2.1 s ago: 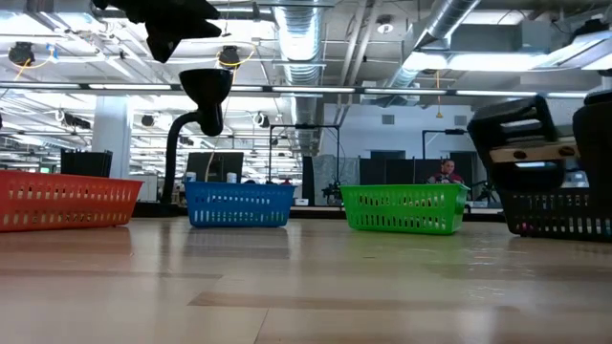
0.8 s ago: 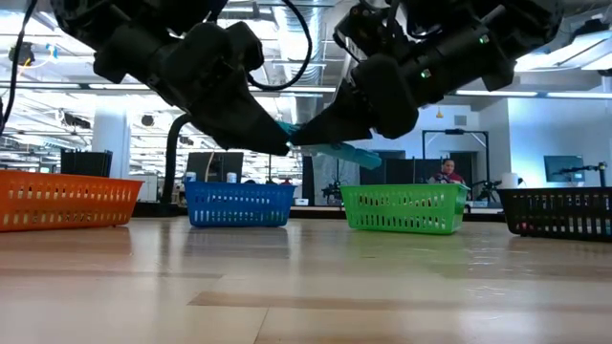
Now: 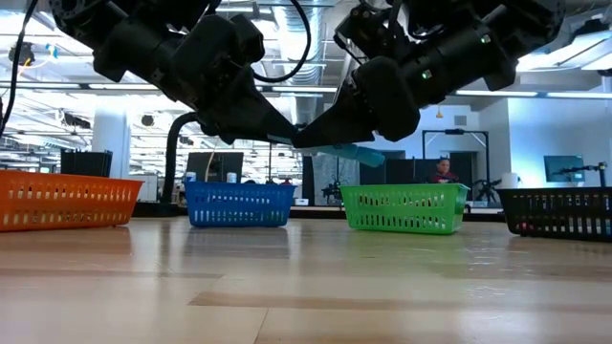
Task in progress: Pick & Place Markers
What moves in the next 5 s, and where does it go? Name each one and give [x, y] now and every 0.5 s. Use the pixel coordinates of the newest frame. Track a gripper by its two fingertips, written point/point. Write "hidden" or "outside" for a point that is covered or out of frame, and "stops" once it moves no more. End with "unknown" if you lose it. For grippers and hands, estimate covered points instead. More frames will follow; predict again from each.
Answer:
teal marker: [327, 143] [286, 121] [206, 98] [99, 145] [95, 154] hidden hidden hidden hidden hidden hidden
orange plastic basket: [57, 201] [57, 201] [57, 201] [57, 201] [69, 201] stops
robot's left gripper: [293, 139]/[293, 135] [290, 129]/[290, 124] [189, 91]/[188, 83] [88, 122]/[89, 118] [79, 136]/[80, 134] [53, 169]/[54, 172] [74, 159]/[77, 159] [134, 88]/[134, 88] [139, 36]/[139, 35] outside [139, 10]/[139, 10]
robot's right gripper: [292, 142]/[293, 141] [296, 148]/[300, 144] [314, 179]/[319, 173] [314, 179]/[319, 173] [314, 179]/[319, 173] [314, 179]/[319, 173] [300, 155]/[308, 154] outside/[379, 8] outside/[456, 6] outside/[499, 8] [502, 20]/[482, 46]

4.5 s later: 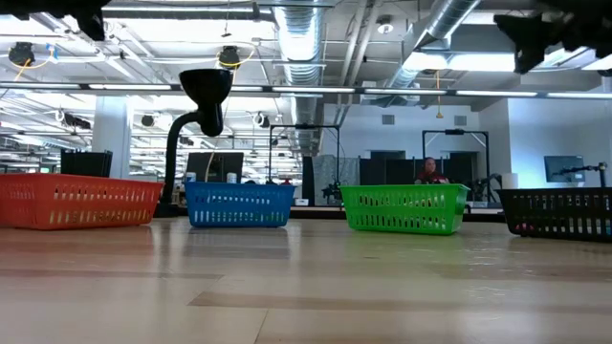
robot's left gripper: outside [139, 10]/[139, 10] [153, 29]/[153, 28] [157, 40]/[156, 39] [160, 63]/[160, 62] stops
robot's right gripper: outside/[499, 8] [502, 20]/[482, 46] [495, 48]/[475, 69] [493, 63]/[474, 82] stops

